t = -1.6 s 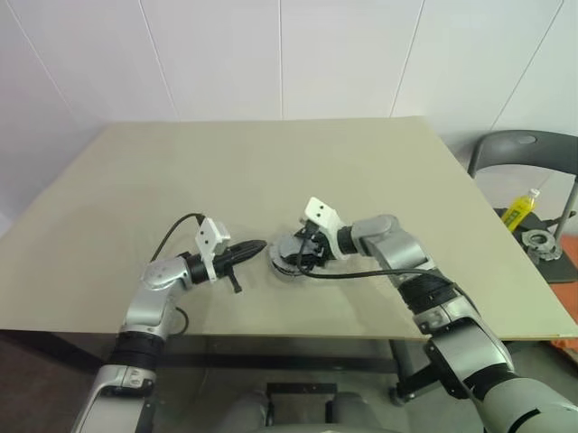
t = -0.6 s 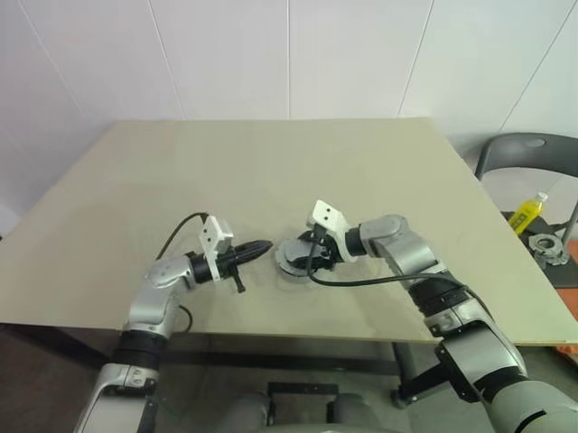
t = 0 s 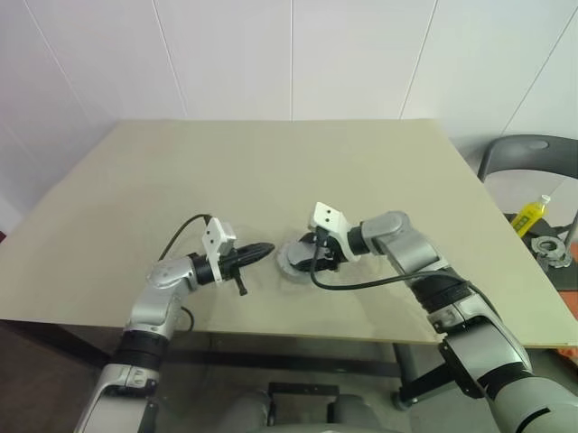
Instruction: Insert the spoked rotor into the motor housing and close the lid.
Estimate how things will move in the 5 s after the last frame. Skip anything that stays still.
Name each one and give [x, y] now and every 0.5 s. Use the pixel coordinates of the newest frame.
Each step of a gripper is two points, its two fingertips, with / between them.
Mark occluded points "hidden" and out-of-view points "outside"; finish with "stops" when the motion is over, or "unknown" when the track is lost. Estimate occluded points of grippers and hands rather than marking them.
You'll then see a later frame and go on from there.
gray round lid: [298, 257] [299, 258] [300, 259] [300, 260] [300, 261] [296, 261] [290, 261] [282, 263] [272, 262] [272, 254] [276, 230]
gray motor housing: [298, 262] [299, 264] [300, 265] [300, 266] [300, 266] [296, 266] [290, 266] [282, 268] [272, 267] [273, 259] [276, 235]
left gripper: [275, 245]/[272, 248] [290, 246]/[287, 249] [303, 248]/[301, 251] [306, 255]/[302, 257] [300, 256]/[296, 259] [296, 257]/[293, 259] [294, 257]/[290, 260] [293, 250]/[289, 253] [289, 223]/[285, 227] [265, 193]/[259, 204] [239, 192]/[234, 212]
right gripper: [293, 266]/[299, 239] [293, 266]/[300, 240] [293, 266]/[303, 241] [302, 267]/[313, 247] [324, 273]/[328, 272] [297, 257]/[300, 261] [299, 259]/[303, 263] [297, 262]/[301, 267] [289, 258]/[294, 264] [290, 248]/[294, 254] [292, 223]/[297, 232]

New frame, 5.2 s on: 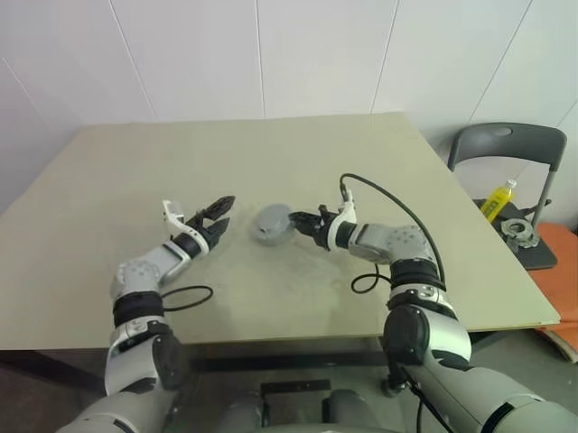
gray round lid: [274, 222] [267, 215] [261, 209] [263, 203] [252, 196] [194, 193] [138, 205] [131, 213] [135, 216] [139, 221] [141, 225]
gray motor housing: [275, 227] [268, 221] [262, 214] [263, 207] [253, 200] [195, 198] [140, 209] [133, 217] [137, 220] [140, 226] [141, 229]
left gripper: [236, 197]/[230, 217] [246, 198]/[241, 220] [255, 200]/[252, 223] [257, 198]/[254, 217] [245, 191]/[245, 208] [190, 189]/[194, 203] [140, 200]/[149, 211] [135, 205]/[140, 218] [140, 207]/[139, 222] [176, 213]/[153, 222] [206, 205]/[169, 210]
right gripper: [288, 215]/[294, 225] [282, 209]/[288, 219] [277, 203]/[282, 213] [277, 199]/[282, 210] [264, 191]/[275, 209] [262, 183]/[275, 201] [261, 183]/[275, 199] [260, 185]/[274, 200] [260, 185]/[274, 200] [261, 186]/[275, 200] [279, 187]/[298, 191]

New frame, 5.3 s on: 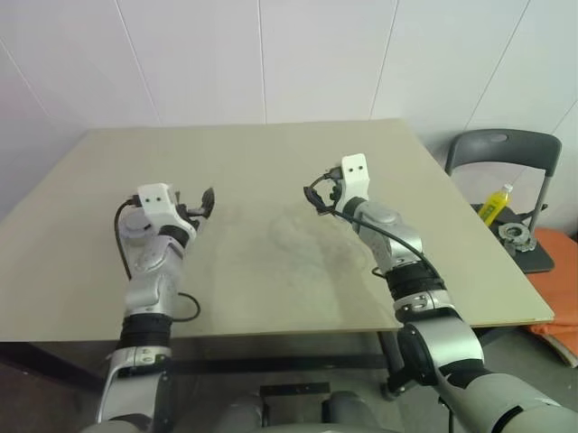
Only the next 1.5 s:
left gripper: [211, 187]/[178, 191] [227, 197]/[198, 192] [235, 217]/[210, 205] [240, 229]/[219, 212]
right gripper: [304, 187]/[331, 178] [301, 199]/[327, 188] [296, 218]/[321, 203] [294, 229]/[317, 211]

